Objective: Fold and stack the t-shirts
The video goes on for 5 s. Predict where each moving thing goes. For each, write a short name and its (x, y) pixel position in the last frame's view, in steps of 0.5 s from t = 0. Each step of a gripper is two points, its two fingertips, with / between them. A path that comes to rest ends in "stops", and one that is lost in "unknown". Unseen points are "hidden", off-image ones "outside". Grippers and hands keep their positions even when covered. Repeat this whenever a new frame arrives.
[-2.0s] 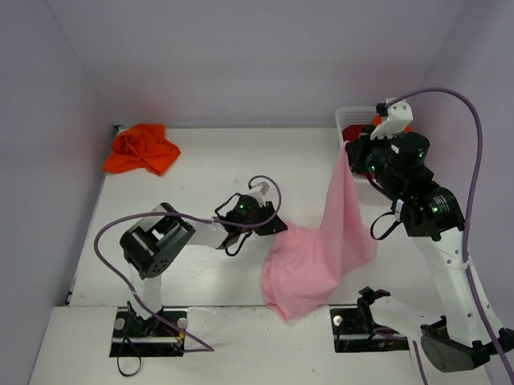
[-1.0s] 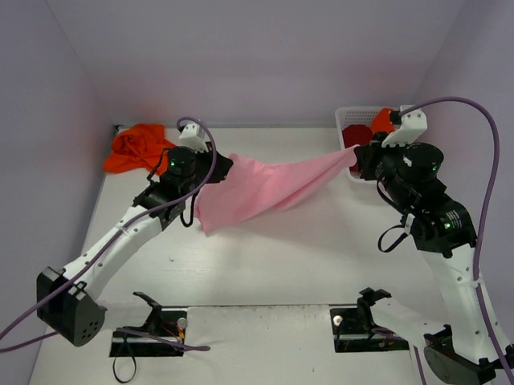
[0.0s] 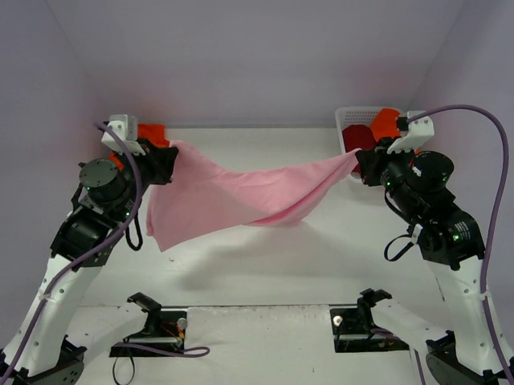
pink t-shirt: (234, 193) (237, 195) (250, 211) (266, 221) (279, 229) stops
left gripper: (177, 147)/(178, 150) (177, 160)/(178, 163) (195, 178)/(199, 184) (215, 187)/(223, 196) (231, 193)/(242, 206) (236, 192)/(245, 206) (238, 192)/(246, 207) (237, 196)/(244, 210) (234, 204)/(239, 213) (231, 202)/(233, 206) (227, 182)/(230, 192)
right gripper: (355, 153)/(357, 151) (353, 153)/(355, 151) (344, 155)/(347, 152) (335, 156)/(337, 154) (328, 158)/(330, 156) (328, 160)/(331, 157) (329, 160)/(331, 158) (330, 160)/(333, 158) (332, 161)/(334, 158) (334, 159)/(337, 157) (339, 155)/(341, 153)

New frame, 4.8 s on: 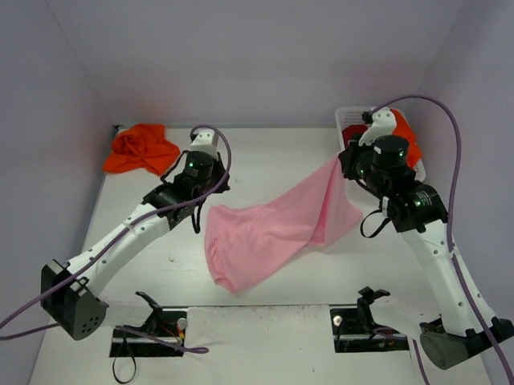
pink t-shirt: (281, 228) (282, 226) (282, 226) (281, 227) (281, 228) (281, 227) (272, 209) (258, 190) (241, 182) (223, 205) (221, 231)
left gripper: (227, 185)/(230, 189) (226, 174)/(231, 199) (226, 173)/(234, 198) (224, 182)/(235, 206) (224, 192)/(235, 212) (226, 203)/(231, 212) (214, 178)/(216, 181) (179, 148)/(180, 151) (141, 140)/(143, 143) (107, 156)/(109, 160) (86, 183)/(88, 186)
right gripper: (338, 156)/(341, 153) (340, 155)/(342, 152) (340, 156)/(342, 154) (339, 157)/(341, 154) (338, 157)/(341, 155) (338, 157)/(341, 155) (340, 157)/(343, 155) (339, 158)/(342, 155) (352, 153)/(355, 150) (369, 159)/(371, 156) (386, 172)/(388, 169)

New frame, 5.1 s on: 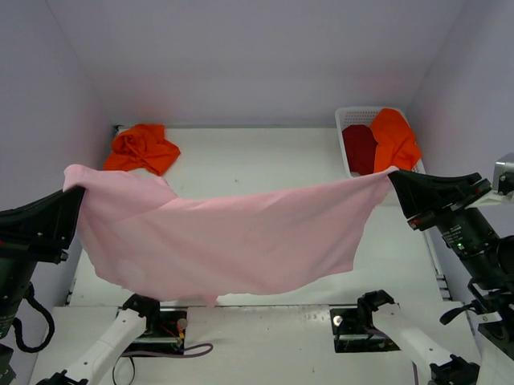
pink t-shirt: (221, 235) (243, 244) (248, 231) (249, 232) (250, 232) (249, 230) (250, 210) (249, 208) (249, 208) (249, 214) (249, 221)
left gripper: (83, 187)/(84, 190) (169, 165)/(171, 168) (189, 164)/(191, 167) (199, 165)/(201, 169) (207, 158)/(208, 161) (207, 156)/(208, 160) (198, 138)/(199, 142) (198, 141)/(199, 145) (192, 145)/(193, 149) (189, 158)/(190, 162) (188, 168)/(189, 172)
right gripper: (389, 174)/(391, 172) (349, 172)/(352, 170) (335, 174)/(337, 171) (326, 172)/(329, 169) (318, 169)/(321, 167) (313, 166)/(316, 165) (310, 150)/(313, 149) (310, 152)/(314, 151) (314, 154)/(317, 152) (316, 162)/(319, 161) (314, 173)/(317, 172)

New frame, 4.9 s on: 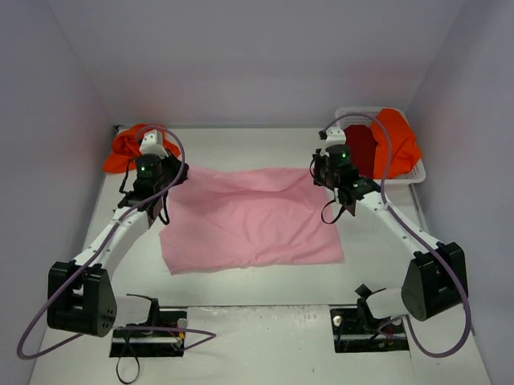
pink t-shirt: (249, 219) (248, 227) (248, 231) (249, 233) (249, 233) (249, 233) (249, 233) (249, 233) (249, 233) (248, 231) (248, 227)
left gripper: (188, 164)/(189, 168) (187, 178)/(188, 181) (187, 185)/(188, 189) (182, 183)/(191, 192) (173, 179)/(191, 195) (183, 173)/(203, 194) (199, 169)/(219, 190) (206, 172)/(226, 194) (213, 176)/(232, 197) (214, 179)/(234, 199) (212, 180)/(232, 202)
right gripper: (313, 170)/(316, 168) (314, 184)/(318, 183) (315, 194)/(319, 192) (311, 193)/(336, 192) (305, 187)/(350, 189) (293, 184)/(336, 186) (285, 192)/(326, 194) (281, 198)/(320, 200) (280, 200)/(318, 203) (278, 194)/(315, 198) (279, 185)/(315, 190)

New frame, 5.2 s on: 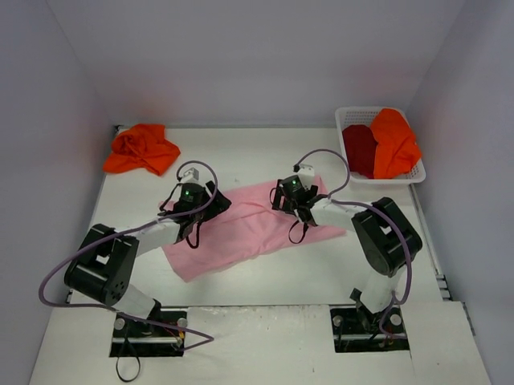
left gripper: (211, 181)/(230, 204) (218, 168)/(237, 190) (229, 174)/(244, 197) (229, 182)/(245, 206) (225, 189)/(240, 214) (218, 196)/(234, 221) (210, 201)/(227, 226) (208, 205)/(220, 233) (206, 202)/(216, 227) (203, 213)/(210, 233) (200, 231)/(203, 237)

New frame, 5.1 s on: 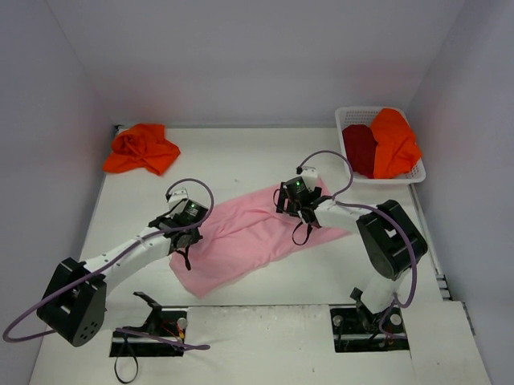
pink t-shirt: (254, 234) (254, 234) (254, 234) (255, 236) (257, 241) (258, 243) (258, 243) (259, 243) (261, 242) (262, 233) (264, 224)
left gripper: (199, 234)/(202, 238) (198, 236)/(200, 240) (200, 244)/(202, 247) (208, 261)/(210, 265) (209, 269)/(212, 279) (211, 250)/(219, 279) (213, 241)/(224, 273) (216, 231)/(229, 258) (218, 221)/(230, 249) (216, 207)/(230, 232) (216, 191)/(230, 214)
right gripper: (283, 183)/(320, 188) (283, 183)/(320, 188) (283, 183)/(320, 189) (284, 184)/(321, 189) (285, 184)/(322, 189) (286, 184)/(323, 189) (288, 183)/(325, 187) (292, 177)/(329, 182) (292, 171)/(329, 176) (299, 172)/(336, 178) (310, 172)/(347, 179)

